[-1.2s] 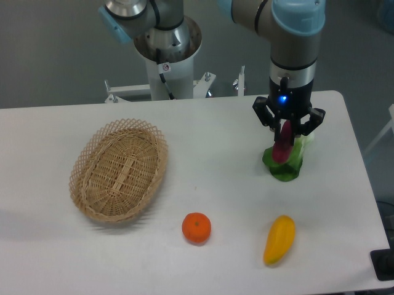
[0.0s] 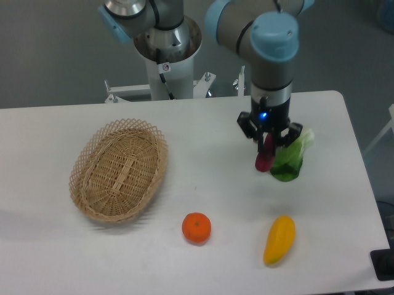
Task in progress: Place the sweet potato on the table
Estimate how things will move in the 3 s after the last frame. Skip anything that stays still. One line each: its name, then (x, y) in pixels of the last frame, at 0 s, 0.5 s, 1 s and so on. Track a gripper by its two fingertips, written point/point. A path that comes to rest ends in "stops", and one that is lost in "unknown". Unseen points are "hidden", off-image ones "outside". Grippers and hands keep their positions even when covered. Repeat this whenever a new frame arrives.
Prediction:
purple sweet potato: (266, 152) (255, 182) (246, 191) (240, 197) stops
gripper: (273, 150)/(263, 148) (266, 179)/(257, 177) (250, 192)/(242, 190) (250, 193)/(232, 188) (271, 196)/(237, 189) (277, 183)/(238, 171) (288, 159)/(252, 139)

